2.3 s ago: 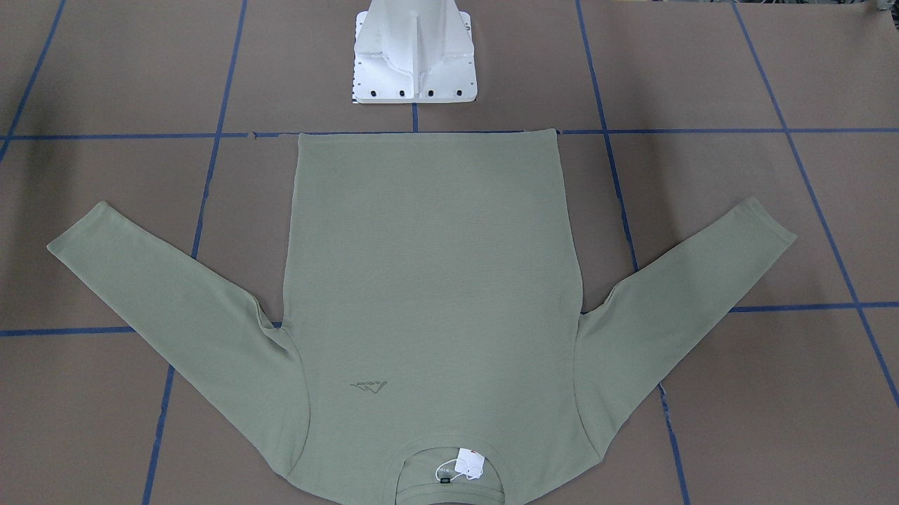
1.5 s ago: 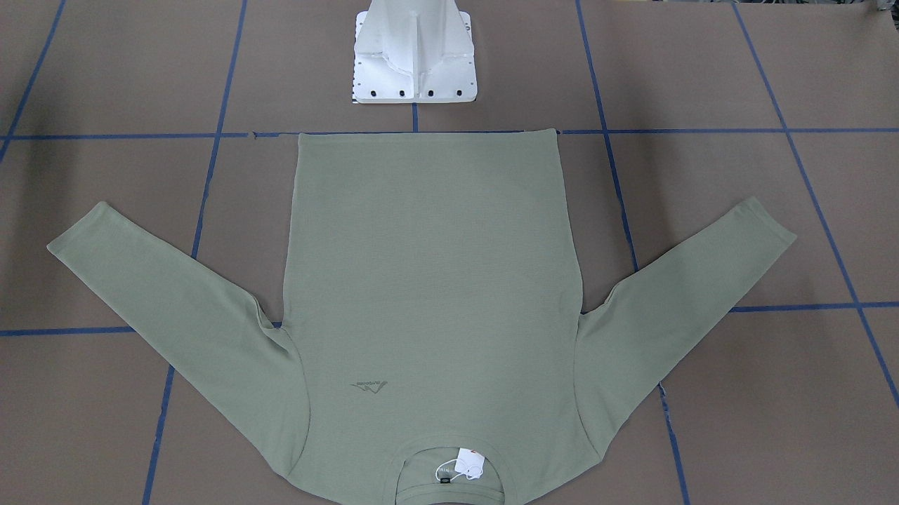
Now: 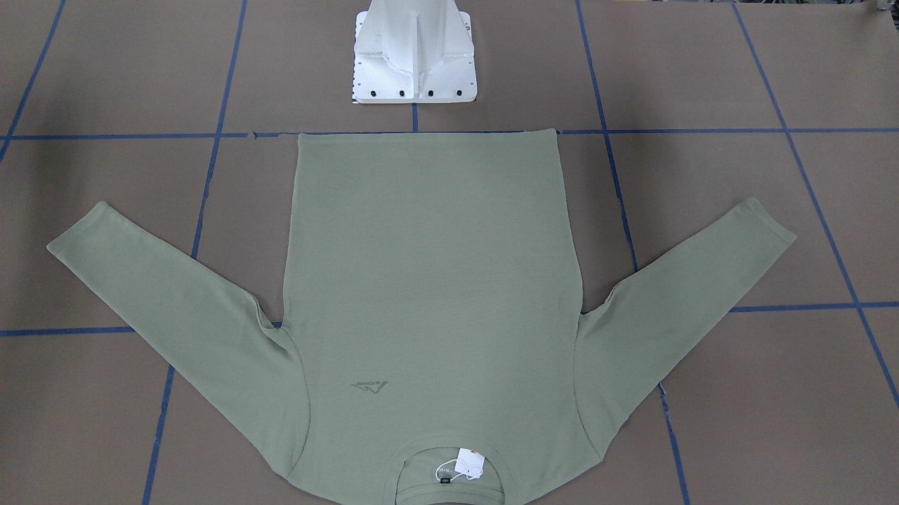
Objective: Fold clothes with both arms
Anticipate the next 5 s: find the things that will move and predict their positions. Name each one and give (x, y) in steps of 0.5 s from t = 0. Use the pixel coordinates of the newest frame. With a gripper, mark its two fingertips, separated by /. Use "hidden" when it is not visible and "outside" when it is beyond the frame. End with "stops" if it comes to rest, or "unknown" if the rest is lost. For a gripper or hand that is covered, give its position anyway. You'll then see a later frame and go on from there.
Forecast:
robot's right gripper: outside outside (38, 244)/(2, 243) (53, 247)/(26, 247) (63, 246)/(37, 245) (65, 246)/(40, 246) (63, 248)/(45, 247) (65, 251)/(47, 251) (59, 252)/(54, 252) (61, 249)/(61, 249) (88, 234)/(87, 234)

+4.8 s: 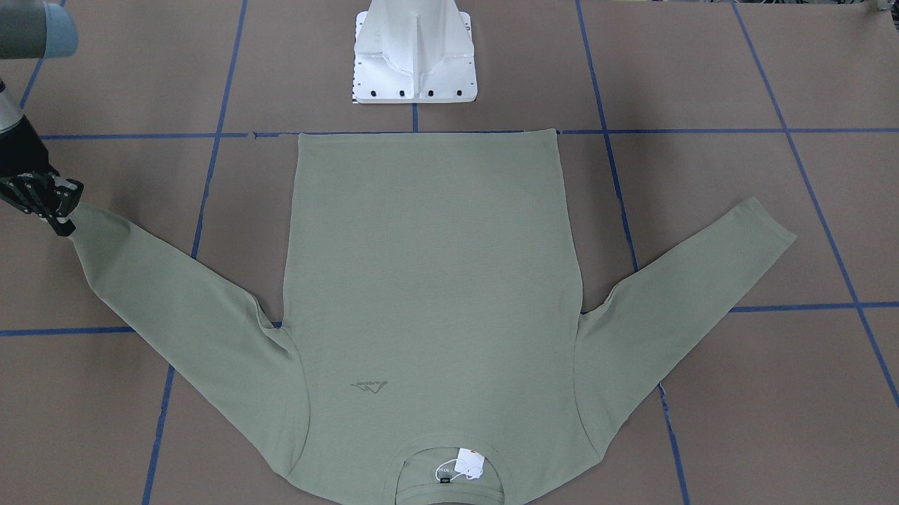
green long-sleeved shirt: (431, 323) (444, 323) (457, 323) (464, 322) (469, 322) stops
robot's left gripper: outside outside outside outside outside outside outside outside outside/(887, 204) (850, 224)/(795, 201) (789, 224)/(743, 203)
robot's right gripper: (72, 234)/(71, 234) (123, 243)/(122, 243) (264, 284)/(263, 283) (436, 357)/(434, 356) (529, 331)/(528, 330) (597, 315)/(593, 314) (641, 303)/(614, 299) (582, 329)/(508, 319) (332, 338)/(249, 348) (81, 280)/outside outside

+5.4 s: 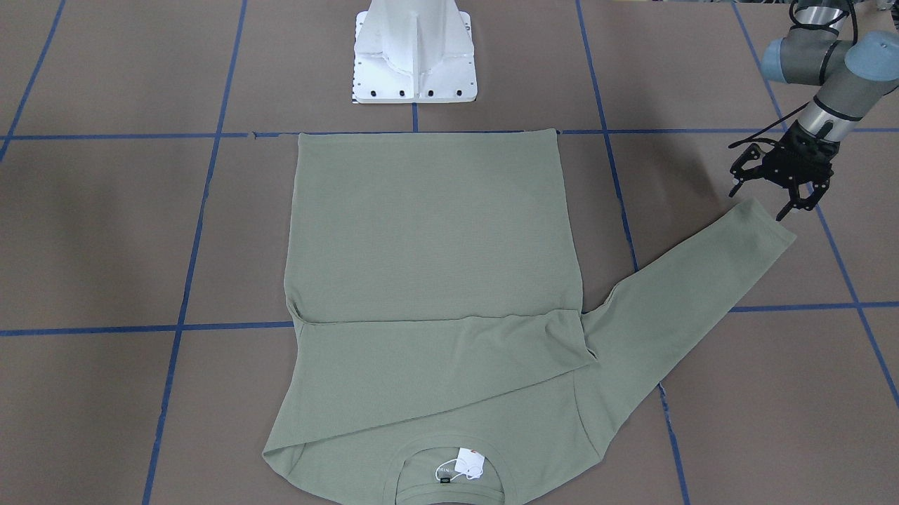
green long-sleeved shirt: (475, 321) (475, 321) (475, 321) (475, 321) (474, 321) (467, 322) (455, 324) (444, 324) (440, 323) stops
robot's left gripper: (775, 219)/(731, 197) (777, 211)/(738, 190) (768, 214)/(738, 198) (760, 214)/(742, 204) (746, 208)/(745, 208) (747, 248)/(746, 248) (705, 311)/(703, 310) (559, 352)/(557, 351) (394, 344)/(392, 344) (328, 286)/(326, 286) (335, 274)/(308, 262)

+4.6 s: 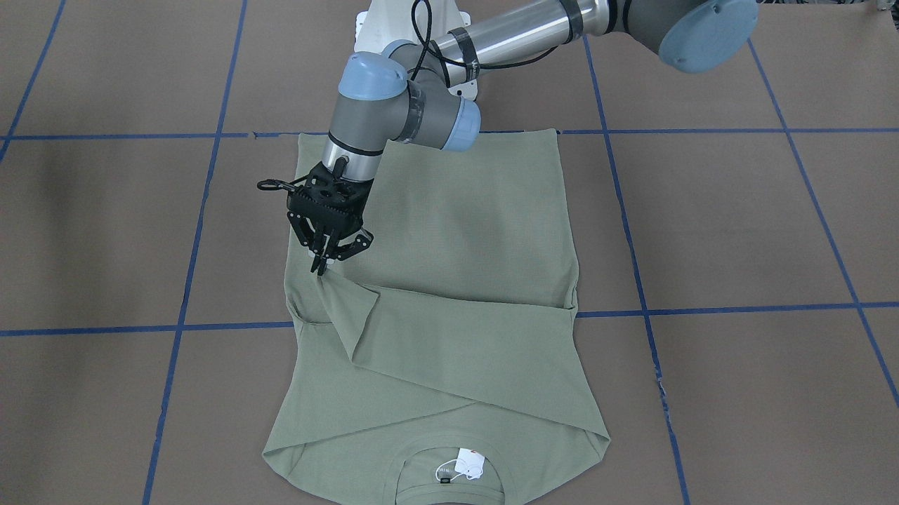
robot's left gripper: (319, 273)/(317, 272) (350, 282)/(310, 263) (445, 301)/(393, 274) (569, 278)/(511, 248) (684, 264)/(625, 230) (721, 248)/(662, 215) stops
robot's right gripper: outside outside (9, 244)/outside (213, 276)/(146, 294) (353, 293)/(293, 305) (393, 299)/(346, 306) (393, 297)/(359, 302) (392, 299)/(361, 303) stops

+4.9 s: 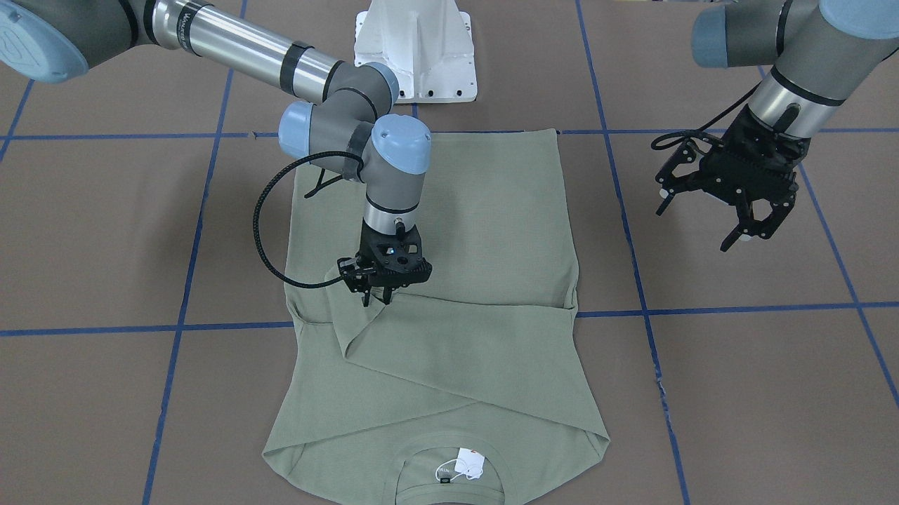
robot's left gripper: (720, 247)/(661, 214) (720, 247)/(661, 214) (720, 247)/(661, 214) (719, 247)/(661, 214) (718, 247)/(659, 214) (715, 247)/(657, 214) (710, 243)/(650, 215) (672, 227)/(619, 204) (630, 176)/(586, 164) (578, 145)/(551, 144) (568, 140)/(543, 140)
robot's right gripper: (385, 301)/(366, 303) (380, 303)/(369, 304) (380, 305)/(379, 305) (328, 313)/(327, 313) (291, 323)/(291, 323) (289, 329)/(267, 332) (330, 290)/(272, 300) (343, 225)/(289, 229) (347, 160)/(301, 160) (344, 134)/(305, 135) (340, 129)/(300, 133)

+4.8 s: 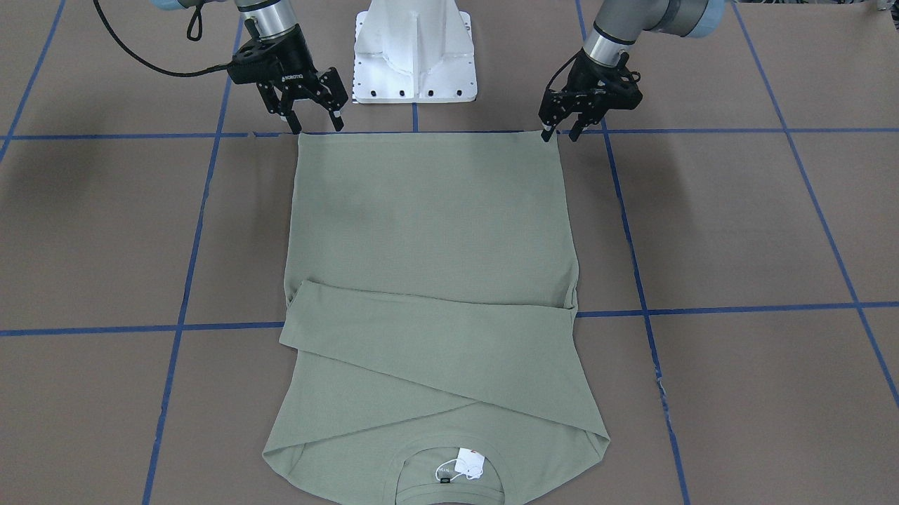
green long-sleeved shirt: (435, 323) (435, 323) (435, 323) (435, 323) (435, 323) (434, 322) (434, 321) (434, 321) (434, 321) (432, 310) (429, 297)
robot's left gripper: (570, 141)/(544, 140) (565, 137)/(539, 137) (559, 136)/(536, 136) (553, 136)/(533, 135) (545, 136)/(538, 136) (532, 122)/(530, 121) (529, 117)/(527, 117) stops
robot's right gripper: (340, 131)/(301, 134) (341, 129)/(299, 133) (340, 130)/(299, 133) (339, 133)/(298, 136) (338, 137)/(298, 140) (329, 139)/(292, 136) (324, 138)/(285, 134) (323, 141)/(289, 138) (321, 142)/(293, 140) (320, 142)/(298, 141) (310, 134)/(308, 134)

